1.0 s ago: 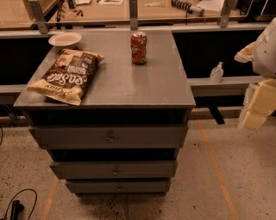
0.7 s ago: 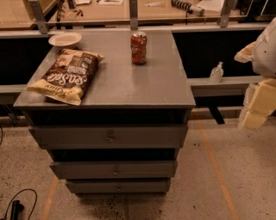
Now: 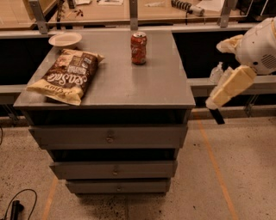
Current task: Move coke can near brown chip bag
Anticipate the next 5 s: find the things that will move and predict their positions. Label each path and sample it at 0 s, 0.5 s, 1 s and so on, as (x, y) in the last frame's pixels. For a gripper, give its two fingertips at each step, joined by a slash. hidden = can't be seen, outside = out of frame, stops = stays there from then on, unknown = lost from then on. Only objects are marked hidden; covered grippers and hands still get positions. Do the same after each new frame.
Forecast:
red coke can: (139, 48) (139, 48) (139, 48) (139, 48) (139, 48) (139, 48) (139, 48) (139, 48) (139, 48) (138, 47) (129, 47)
robot gripper: (209, 105)/(218, 47) (181, 83)/(202, 36) (171, 68)/(201, 27) (160, 69)/(192, 32) (138, 66)/(169, 35) (130, 66)/(162, 40) (127, 63)/(157, 41) (125, 58)/(153, 40) (128, 51)/(141, 40) (128, 49)/(138, 40) (119, 49)/(129, 40)

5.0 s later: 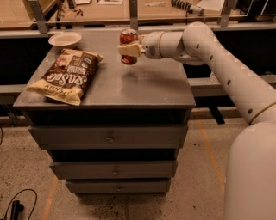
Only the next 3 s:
red coke can: (129, 47) (111, 56) (98, 65) (94, 75) (92, 79) stops
robot gripper: (119, 49)/(129, 40) (100, 59)/(111, 48) (88, 69)/(98, 56) (83, 79)/(93, 66) (79, 90)/(94, 65) (90, 91)/(108, 58) (108, 85)/(129, 54)

